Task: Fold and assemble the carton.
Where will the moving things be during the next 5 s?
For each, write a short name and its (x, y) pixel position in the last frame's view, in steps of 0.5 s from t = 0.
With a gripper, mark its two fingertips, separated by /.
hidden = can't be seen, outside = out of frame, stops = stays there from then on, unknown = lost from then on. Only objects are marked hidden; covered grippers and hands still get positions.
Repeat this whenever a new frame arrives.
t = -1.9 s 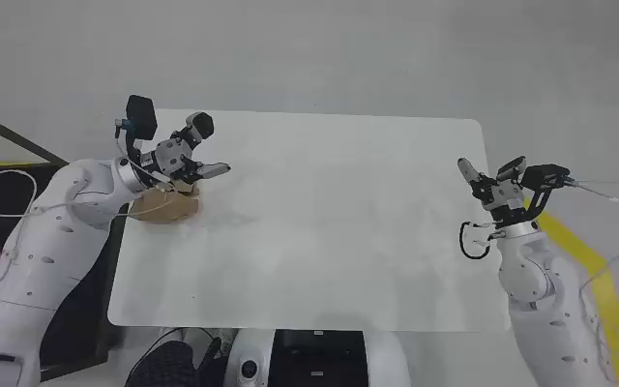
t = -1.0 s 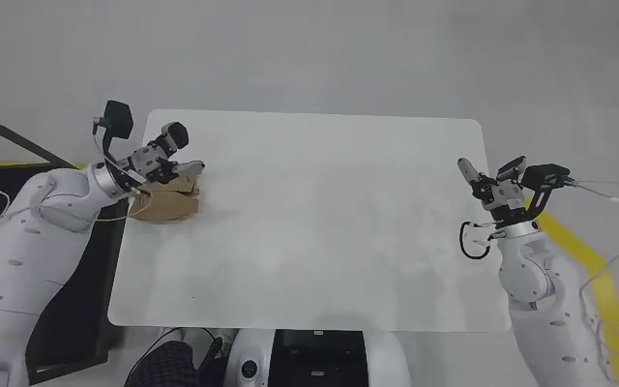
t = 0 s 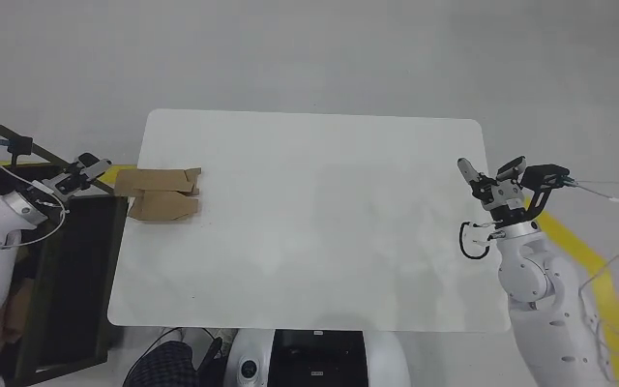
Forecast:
brown cardboard carton: (161, 193) (161, 193) (161, 193) (161, 193) (164, 192) (166, 178) (190, 172) (230, 178) (270, 183) (276, 181) (276, 181)
robot's left gripper: (98, 161)/(109, 164) (90, 161)/(104, 161) (82, 193)/(97, 179) (103, 199)/(116, 183) (123, 189)/(127, 181) (118, 166)/(118, 166) (135, 136)/(134, 136) (190, 144)/(190, 143) (231, 148)/(231, 148) (240, 144)/(240, 144) (240, 144)/(240, 144)

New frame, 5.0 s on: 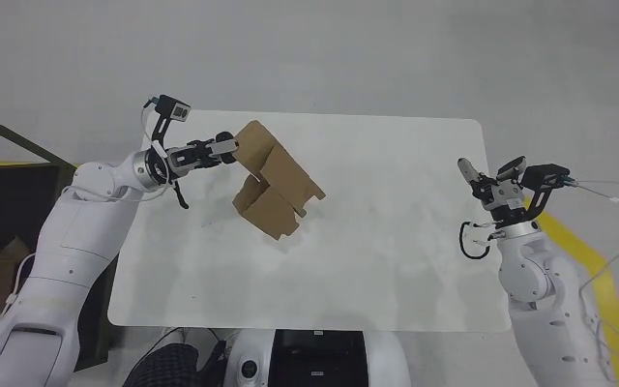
robot's right gripper: (458, 161)/(508, 156) (454, 163)/(501, 158) (416, 199)/(434, 183) (354, 243)/(367, 212) (353, 239)/(366, 210) (310, 248)/(315, 228) (283, 249)/(290, 233) (287, 243)/(286, 227) (308, 241)/(297, 224) (315, 246)/(296, 232) (325, 249)/(301, 234)

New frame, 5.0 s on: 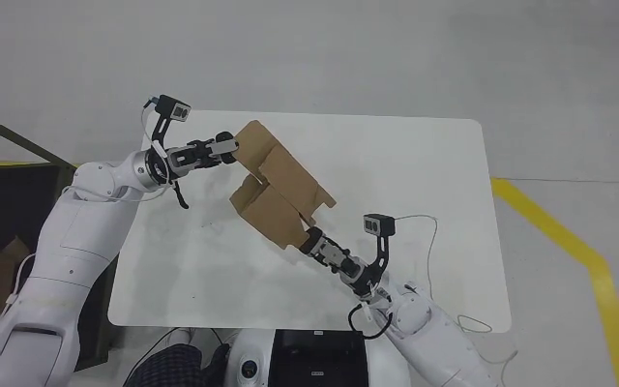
robot's right gripper: (325, 249)/(301, 234) (333, 254)/(305, 234) (330, 262)/(298, 245) (339, 261)/(305, 238) (349, 264)/(310, 238) (351, 269)/(309, 238) (329, 288)/(294, 242) (309, 294)/(294, 239) (307, 274)/(299, 225) (312, 254)/(305, 214) (315, 245)/(304, 209)

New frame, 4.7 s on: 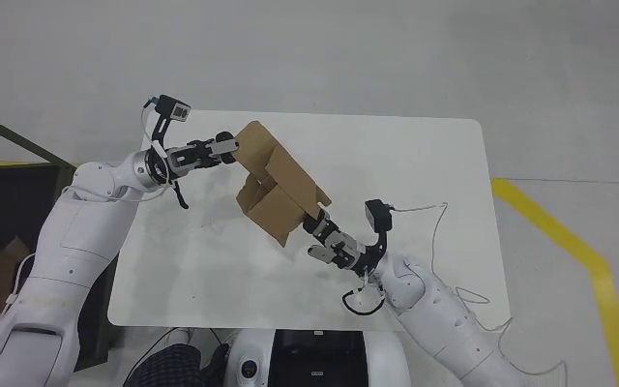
brown cardboard carton: (279, 184) (275, 188) (271, 192) (270, 194) (274, 192) (275, 191) (274, 191) (274, 190) (281, 188) (295, 186) (302, 212)
robot's left gripper: (240, 144)/(240, 144) (240, 144)/(240, 144) (240, 144)/(240, 144) (240, 144)/(240, 144) (240, 144)/(240, 144) (240, 144)/(240, 144) (240, 144)/(240, 144) (240, 144)/(240, 144) (240, 144)/(239, 144) (242, 148)/(220, 145) (241, 148)/(218, 146)
robot's right gripper: (311, 253)/(304, 214) (313, 251)/(298, 213) (319, 269)/(288, 230) (345, 287)/(292, 247) (337, 276)/(292, 243) (330, 267)/(296, 237) (308, 260)/(288, 241) (289, 245)/(288, 243) (297, 236)/(297, 236) (316, 236)/(315, 236) (342, 248)/(341, 247)

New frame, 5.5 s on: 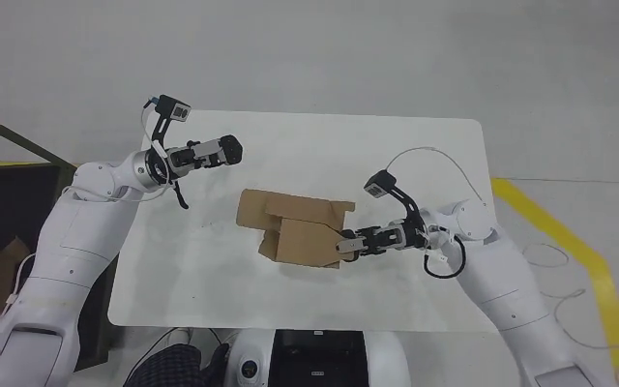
brown cardboard carton: (296, 227) (301, 210) (299, 209) (296, 206) (299, 201) (299, 199) (298, 197) (294, 198) (295, 200) (292, 205) (287, 202)
robot's left gripper: (241, 148)/(218, 146) (241, 148)/(218, 146) (242, 149)/(220, 146) (265, 175)/(246, 169) (269, 180)/(249, 171) (258, 173)/(238, 165) (270, 188)/(249, 177) (274, 193)/(250, 178) (273, 194)/(248, 176) (277, 198)/(247, 173) (275, 197)/(241, 167)
robot's right gripper: (336, 249)/(335, 249) (339, 231)/(339, 231) (337, 226)/(337, 226) (330, 219)/(330, 219) (326, 212)/(326, 212) (331, 208)/(331, 208) (325, 208)/(325, 208) (322, 209)/(322, 209) (324, 204)/(324, 205) (316, 215)/(315, 215) (314, 213)/(314, 213)

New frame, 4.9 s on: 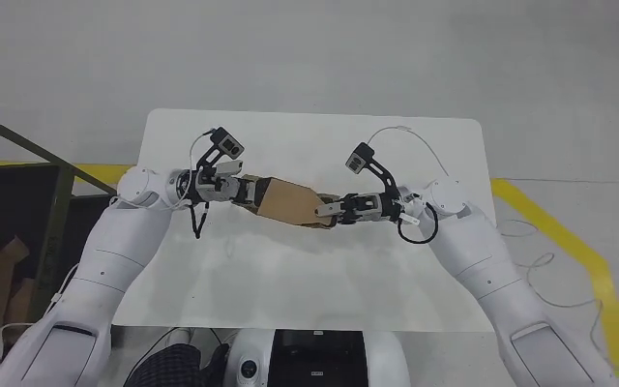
brown cardboard carton: (287, 202) (287, 203) (286, 204) (285, 205) (283, 204) (286, 207) (286, 203) (283, 193) (280, 188) (277, 190) (276, 192)
robot's left gripper: (275, 195)/(238, 165) (279, 202)/(265, 187) (284, 209)/(281, 203) (281, 206)/(281, 206) (285, 205)/(285, 205) (294, 210)/(294, 210) (292, 207)/(292, 207) (278, 194)/(278, 193) (277, 182)/(277, 182) (272, 182)/(272, 181) (268, 195)/(268, 195)
robot's right gripper: (315, 213)/(315, 213) (314, 212)/(314, 212) (313, 213)/(313, 213) (314, 210)/(313, 211) (335, 195)/(315, 215) (322, 191)/(302, 212) (323, 187)/(301, 207) (335, 190)/(310, 211) (316, 211)/(292, 230) (320, 210)/(295, 224) (322, 208)/(299, 217)

